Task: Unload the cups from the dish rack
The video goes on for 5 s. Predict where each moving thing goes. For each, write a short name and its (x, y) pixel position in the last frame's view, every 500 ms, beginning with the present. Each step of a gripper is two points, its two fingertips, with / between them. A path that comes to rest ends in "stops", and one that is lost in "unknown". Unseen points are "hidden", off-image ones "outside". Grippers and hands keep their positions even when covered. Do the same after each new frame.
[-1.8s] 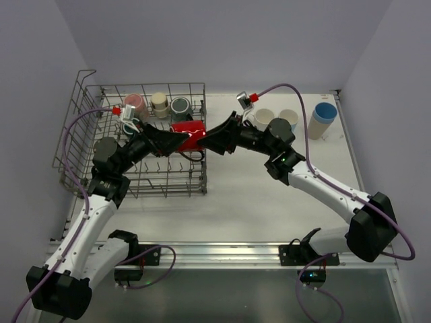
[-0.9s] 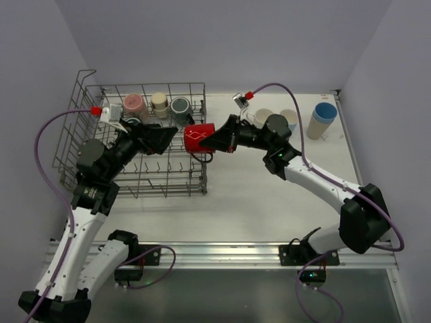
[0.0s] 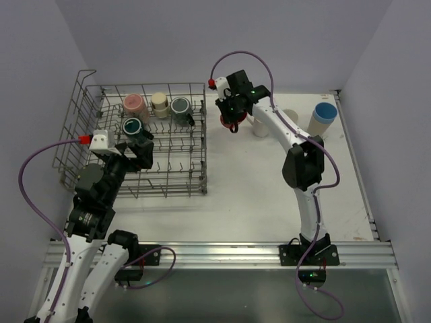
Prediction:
red mug: (233, 118) (231, 123) (229, 128) stops
dark teal mug: (135, 131) (135, 131) (135, 131) (135, 131) (135, 131) (135, 131) (135, 131) (135, 131) (136, 126) (148, 124) (174, 140)
robot's left gripper: (127, 143)/(152, 143) (124, 144)/(149, 142) (123, 144)/(148, 141) (124, 140)/(149, 135) (119, 129)/(141, 119) (124, 131)/(145, 122) (120, 129)/(141, 120) (124, 132)/(144, 123) (123, 129)/(142, 120) (135, 120)/(153, 114) (170, 134)/(177, 138)
robot's right gripper: (225, 121)/(226, 121) (223, 133)/(224, 132) (221, 134)/(224, 131) (217, 119)/(235, 108) (224, 128)/(244, 119) (221, 131)/(239, 121) (217, 133)/(234, 123) (214, 136)/(231, 125) (207, 141)/(223, 130) (200, 135)/(212, 131) (196, 134)/(203, 135)

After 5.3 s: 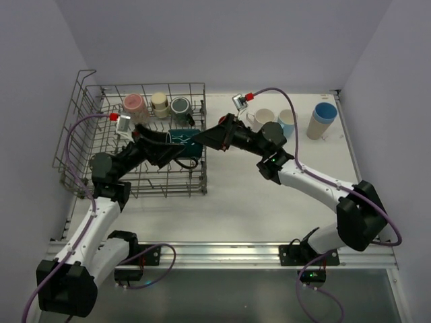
dark teal mug: (185, 144) (196, 141) (243, 139) (292, 149) (298, 153) stops
robot's left gripper: (179, 135)/(184, 144) (182, 136)/(187, 145) (165, 130)/(180, 141) (159, 143)/(178, 153) (156, 144)/(176, 152) (158, 145)/(178, 152) (153, 128)/(175, 128) (161, 109)/(183, 102) (167, 105)/(188, 100) (170, 107)/(191, 103) (171, 107)/(191, 104)
robot's right gripper: (193, 138)/(193, 137) (191, 140)/(191, 140) (242, 130)/(243, 130) (289, 153)/(289, 153) (290, 146)/(290, 146) (286, 146)/(293, 147) (282, 124)/(303, 132) (262, 143)/(279, 145) (246, 152)/(261, 149) (239, 157)/(254, 152) (236, 159)/(251, 154)

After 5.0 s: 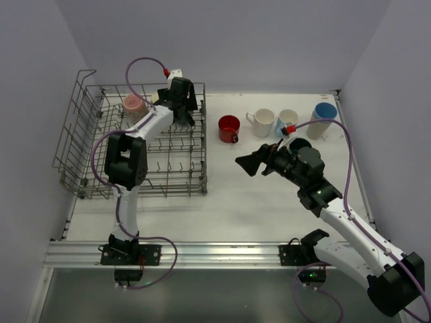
grey mug: (182, 111) (181, 110) (182, 100) (201, 123) (207, 130) (213, 138) (230, 148) (262, 149) (266, 150) stops
robot's left gripper: (171, 107)/(191, 103) (169, 106)/(190, 103) (164, 94)/(186, 89) (187, 120)/(199, 119) (198, 127)/(203, 128) (197, 127)/(202, 131) (178, 114)/(192, 120) (151, 132)/(175, 135) (148, 137)/(172, 139) (154, 123)/(179, 122) (134, 106)/(158, 100)
robot's right gripper: (236, 159)/(251, 153) (231, 152)/(243, 148) (219, 134)/(228, 134) (218, 129)/(221, 128) (214, 132)/(213, 132) (218, 138)/(218, 138) (229, 147)/(229, 147) (257, 153)/(257, 153) (257, 149)/(257, 149) (256, 150)/(258, 149) (247, 142)/(266, 138)

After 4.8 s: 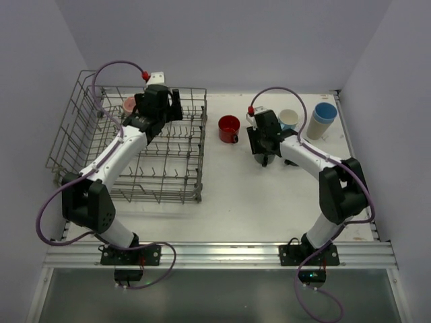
pink patterned mug: (136, 112) (136, 112) (136, 112) (136, 112) (136, 109) (138, 100) (158, 107) (173, 118) (185, 127) (217, 135) (244, 147)
robot's left gripper: (152, 113)/(176, 109) (114, 107)/(137, 98) (126, 108)/(147, 102) (126, 110)/(146, 105) (125, 113)/(145, 107) (120, 99)/(141, 91) (143, 110)/(157, 104) (162, 124)/(166, 120) (172, 128)/(175, 125) (159, 122)/(173, 125) (142, 128)/(163, 130)
robot's right gripper: (253, 149)/(260, 147) (246, 136)/(269, 132) (237, 141)/(258, 135) (236, 141)/(257, 135) (229, 142)/(249, 136) (207, 139)/(223, 133) (190, 129)/(197, 127) (186, 131)/(188, 127) (185, 131)/(184, 131) (218, 137)/(218, 136) (243, 147)/(244, 146)

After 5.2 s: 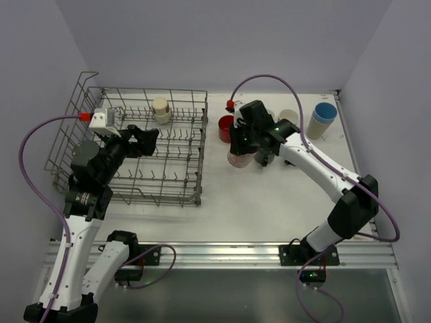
cream cup with brown band: (162, 110) (162, 110) (162, 110) (162, 110) (162, 110) (162, 110) (162, 110) (162, 108) (166, 90) (192, 113) (206, 136)
robot's left gripper: (134, 130)/(157, 130) (133, 136)/(157, 135) (136, 136)/(159, 133) (137, 124)/(160, 118) (145, 99)/(167, 93) (150, 94)/(171, 93) (154, 101)/(173, 101) (153, 99)/(170, 98) (150, 77)/(168, 73) (186, 105)/(193, 102) (203, 125)/(204, 127)
robot's right gripper: (232, 151)/(234, 150) (225, 157)/(227, 156) (225, 159)/(227, 158) (215, 154)/(233, 146) (216, 149)/(237, 141) (215, 148)/(235, 140) (214, 148)/(234, 140) (212, 149)/(232, 141) (203, 149)/(220, 142) (216, 146)/(226, 138) (218, 151)/(223, 145)

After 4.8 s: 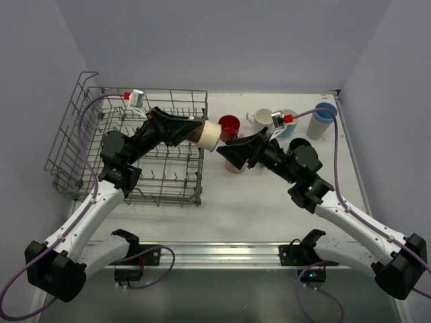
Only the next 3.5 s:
cream cup with brown band: (205, 133) (208, 140) (217, 145) (226, 146) (254, 178) (260, 187) stops
robot's left gripper: (199, 119)/(201, 121) (204, 125)/(205, 127) (211, 127)/(213, 130) (214, 129)/(221, 133) (155, 127)/(178, 133) (145, 146)/(171, 151) (142, 145)/(169, 149) (133, 129)/(161, 136)
robot's right gripper: (218, 148)/(225, 142) (220, 161)/(224, 153) (219, 162)/(222, 152) (218, 155)/(218, 154) (246, 187)/(248, 186) (252, 195)/(254, 195) (240, 188)/(261, 182) (298, 150)/(320, 145)

